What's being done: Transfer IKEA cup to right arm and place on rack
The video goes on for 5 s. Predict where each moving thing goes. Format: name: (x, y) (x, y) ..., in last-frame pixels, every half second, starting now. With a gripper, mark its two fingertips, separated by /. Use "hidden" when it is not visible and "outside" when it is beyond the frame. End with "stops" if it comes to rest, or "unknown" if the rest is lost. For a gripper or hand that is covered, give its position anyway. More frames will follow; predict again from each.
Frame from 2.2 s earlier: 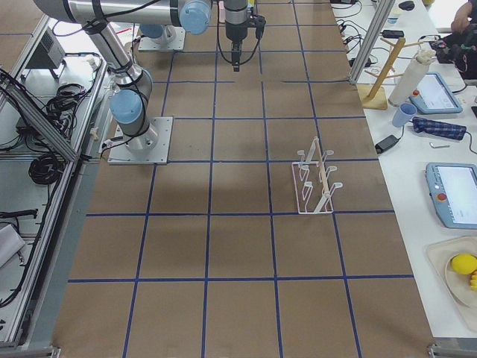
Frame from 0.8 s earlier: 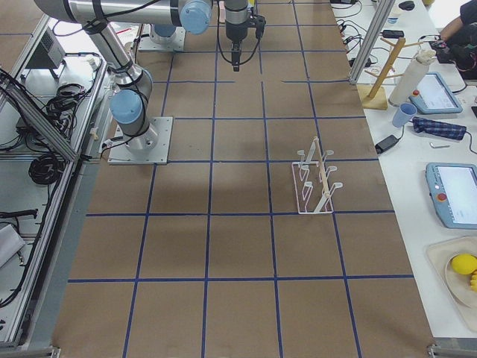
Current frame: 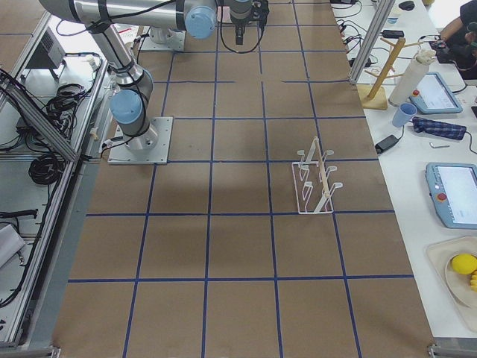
robot's left gripper: outside outside outside outside outside outside/(226, 0) outside outside outside outside outside
robot's right gripper: (241, 20)/(240, 42) (249, 4)/(245, 28) (248, 4)/(243, 26) (248, 0)/(243, 21) outside/(244, 19) outside/(244, 19) outside/(244, 20) outside/(245, 20) (250, 0)/(246, 20) stops

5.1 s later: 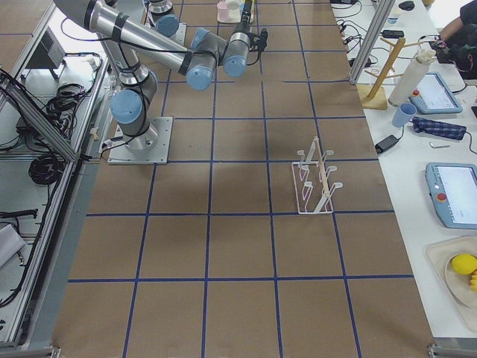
white cup: (233, 3) (234, 6) (235, 8) (234, 9) (233, 10) (233, 9) (232, 9) (232, 9) (232, 9) (237, 11) (243, 24)
robot's left gripper: outside (238, 4)/(238, 4) (235, 10)/(235, 10) (235, 12)/(235, 12) (235, 12)/(235, 12) (235, 12)/(234, 11) (234, 12)/(234, 11) (234, 12)/(234, 11) (234, 12)/(234, 11) (235, 17)/(233, 5) (236, 17)/outside
robot's right gripper: (250, 4)/(246, 24) (250, 4)/(246, 24) (250, 4)/(245, 24) (248, 5)/(243, 25) (245, 4)/(239, 24) (242, 2)/(236, 22) outside/(232, 19) (239, 0)/(234, 18) (240, 2)/(235, 16) (245, 3)/(240, 17) (253, 20)/(248, 36)

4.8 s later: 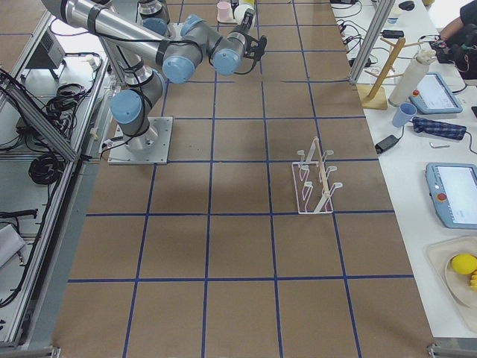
white cup: (243, 13) (244, 43) (253, 70) (266, 96) (279, 122) (287, 136) (291, 141) (295, 146) (296, 149) (296, 152) (296, 156)
robot's left gripper: (236, 17)/(234, 1) (237, 20)/(237, 2) (242, 33)/(243, 21) (253, 36)/(253, 37) (255, 11)/(254, 19) outside outside outside outside outside outside
robot's right gripper: (252, 13)/(246, 29) (253, 32)/(249, 49) (257, 61)/(257, 77) (266, 98)/(272, 112) (281, 115)/(288, 128) (291, 125)/(298, 138) (294, 131)/(302, 143) (298, 135)/(306, 148) (298, 138)/(305, 150) (298, 142)/(305, 154) (299, 147)/(305, 159)

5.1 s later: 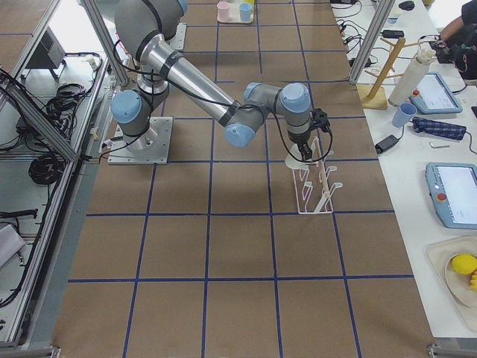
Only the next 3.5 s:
robot's right gripper: (299, 147)/(305, 160) (298, 149)/(305, 162) (297, 147)/(305, 164) (293, 141)/(301, 159) (268, 98)/(271, 118) (253, 64)/(252, 81) (241, 51)/(239, 66) (232, 48)/(230, 63)

